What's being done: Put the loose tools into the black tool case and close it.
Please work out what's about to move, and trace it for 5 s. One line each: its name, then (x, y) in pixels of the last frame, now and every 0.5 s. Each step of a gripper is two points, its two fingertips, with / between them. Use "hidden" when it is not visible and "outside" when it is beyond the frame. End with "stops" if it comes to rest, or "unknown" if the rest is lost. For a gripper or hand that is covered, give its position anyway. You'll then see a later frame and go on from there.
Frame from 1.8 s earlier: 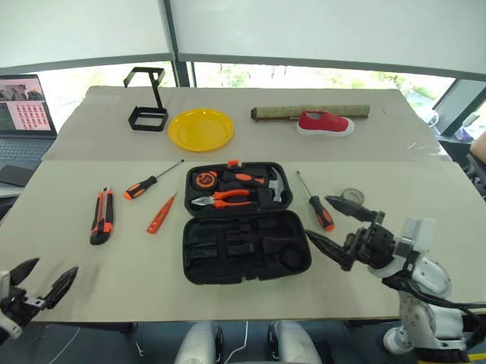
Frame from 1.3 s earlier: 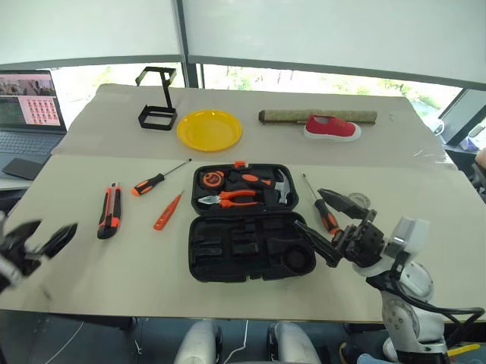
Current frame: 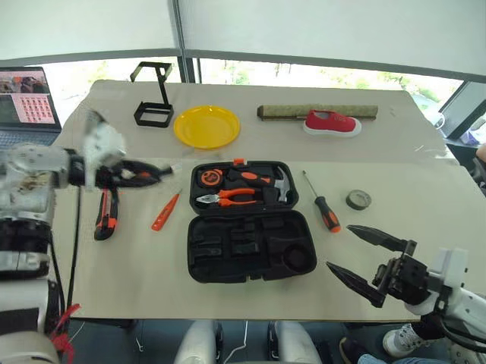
black and orange screwdriver: (148, 175) (225, 217) (236, 224) (237, 223) (235, 220) stops
left gripper: (161, 170)/(162, 180) (216, 213)/(215, 224) (225, 221)/(222, 232) (226, 217)/(224, 235) (226, 211)/(224, 237) (228, 211)/(229, 231) (233, 214)/(237, 219) (237, 213)/(239, 218) (240, 214)/(241, 219) (220, 205)/(223, 220) (195, 199)/(201, 226)
right gripper: (346, 226)/(326, 262) (339, 223)/(319, 259) (333, 224)/(313, 261) (331, 228)/(312, 263) (329, 230)/(310, 266) (327, 231)/(309, 266) (327, 228)/(308, 263) (325, 225)/(305, 258) (322, 223)/(301, 257) (348, 226)/(322, 252) (372, 224)/(342, 242)

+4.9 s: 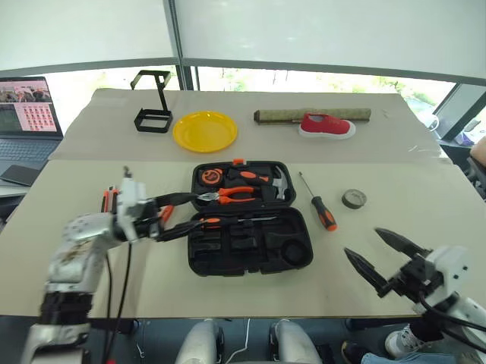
black and orange screwdriver: (322, 206) (322, 206) (323, 203) (310, 197) (254, 212) (260, 225) stops
left gripper: (199, 196)/(205, 221) (178, 211)/(186, 247) (186, 211)/(195, 248) (184, 214)/(193, 252) (182, 232)/(187, 274) (182, 240)/(187, 282) (183, 237)/(187, 280) (182, 237)/(187, 279) (181, 237)/(187, 277) (164, 238)/(174, 273) (105, 238)/(128, 259)
right gripper: (374, 229)/(344, 248) (361, 205)/(333, 219) (341, 205)/(324, 213) (329, 201)/(319, 209) (272, 204)/(269, 220) (276, 215)/(272, 229) (272, 214)/(270, 229) (256, 213)/(256, 227) (254, 221)/(255, 225) (259, 216)/(258, 225) (293, 198)/(285, 228)

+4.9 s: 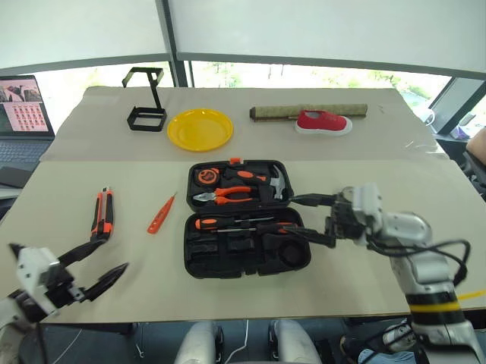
orange voltage tester pen: (164, 212) (164, 212) (172, 204) (180, 197) (201, 220) (214, 231) (222, 238) stops
left gripper: (106, 240)/(128, 263) (101, 229)/(128, 243) (130, 216)/(148, 228) (158, 203)/(168, 212) (191, 217)/(192, 229) (205, 228)/(204, 238) (216, 234)/(214, 246) (220, 230)/(217, 254) (223, 226)/(220, 262) (230, 211)/(233, 226) (232, 233)/(233, 237)
right gripper: (289, 199)/(283, 227) (306, 193)/(293, 229) (311, 197)/(298, 234) (315, 201)/(302, 240) (318, 215)/(308, 255) (313, 216)/(303, 257) (308, 218)/(298, 261) (306, 221)/(295, 263) (303, 223)/(293, 265) stops

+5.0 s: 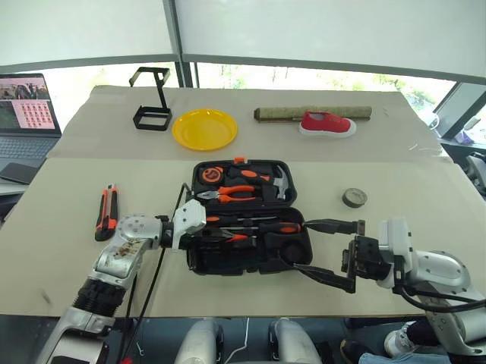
orange and black utility knife: (107, 214) (107, 214) (107, 214) (107, 214) (107, 214) (128, 216) (211, 233) (232, 253) (234, 256) (238, 261) (238, 261)
left gripper: (232, 233)/(233, 237) (230, 233)/(232, 237) (112, 233)/(142, 246) (43, 249)/(82, 243) (88, 212)/(125, 211) (119, 214)/(136, 217) (203, 226)/(204, 247) (222, 246)/(222, 265) (226, 249)/(226, 268) (239, 243)/(245, 275) (238, 248)/(240, 263)
right gripper: (303, 224)/(293, 265) (301, 221)/(292, 263) (311, 213)/(298, 253) (314, 199)/(296, 239) (302, 206)/(286, 246) (306, 214)/(290, 254) (323, 221)/(309, 263) (326, 221)/(308, 262) (323, 221)/(305, 261) (319, 221)/(301, 262) (319, 221)/(301, 260)

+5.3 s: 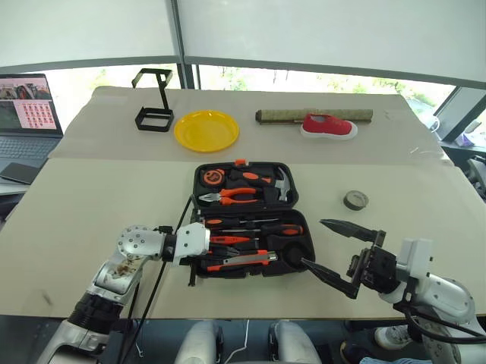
black and orange screwdriver: (260, 228) (260, 228) (262, 230) (264, 231) (264, 231) (264, 231) (264, 231) (264, 231) (264, 231) (264, 231) (264, 238)
roll of black tape: (355, 199) (355, 199) (355, 199) (355, 199) (357, 199) (335, 205) (308, 235) (299, 255) (298, 257) (298, 257) (296, 265)
left gripper: (237, 251)/(237, 256) (240, 251)/(240, 255) (198, 205)/(205, 227) (178, 190)/(184, 225) (189, 203)/(193, 240) (194, 221)/(195, 261) (192, 241)/(187, 285) (189, 246)/(182, 290) (170, 226)/(173, 251) (179, 215)/(183, 223) (196, 217)/(196, 222)
right gripper: (320, 221)/(301, 259) (326, 221)/(306, 258) (380, 238)/(351, 262) (396, 212)/(367, 232) (371, 193)/(352, 211) (335, 204)/(326, 216) (306, 235)/(301, 246) (298, 252)/(297, 271) (312, 232)/(310, 246) (307, 211)/(304, 216) (296, 214)/(295, 217)

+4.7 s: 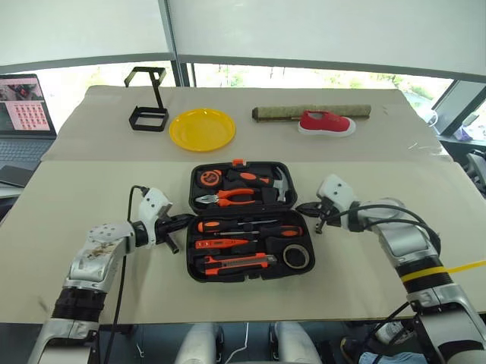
black and orange screwdriver: (234, 224) (234, 231) (231, 231) (231, 231) (231, 231) (231, 231) (231, 237) (232, 246) hidden hidden hidden
black and orange screwdriver: (264, 231) (264, 242) (261, 241) (261, 241) (261, 241) (261, 241) (263, 248) (265, 257) hidden hidden hidden
orange voltage tester pen: (222, 243) (221, 249) (218, 249) (218, 249) (218, 249) (218, 249) (219, 256) (219, 267) hidden hidden hidden
orange and black utility knife: (235, 263) (232, 271) (229, 271) (229, 271) (229, 271) (229, 271) (230, 279) (232, 290) hidden hidden hidden
roll of black tape: (298, 257) (295, 271) (292, 269) (292, 269) (292, 269) (292, 269) (294, 276) (298, 287) hidden hidden hidden
black tool case: (248, 222) (248, 230) (245, 230) (245, 230) (245, 230) (245, 226) (247, 232) (250, 255) (249, 266) (246, 260) (238, 235)
left gripper: (193, 216)/(194, 221) (197, 218)/(197, 224) (161, 215)/(178, 224) (197, 200)/(197, 205) (198, 200)/(198, 205) (192, 197)/(193, 202) (184, 207)/(187, 213) (182, 224)/(186, 231) (188, 220)/(189, 224) (193, 221)/(194, 224) (187, 213)/(188, 216)
right gripper: (297, 206)/(295, 209) (296, 218)/(295, 223) (320, 204)/(307, 215) (289, 196)/(289, 201) (289, 199)/(289, 205) (295, 197)/(294, 202) (308, 207)/(304, 213) (317, 246)/(311, 252) (319, 303)/(317, 307) (296, 295)/(295, 299) (284, 245)/(282, 248)

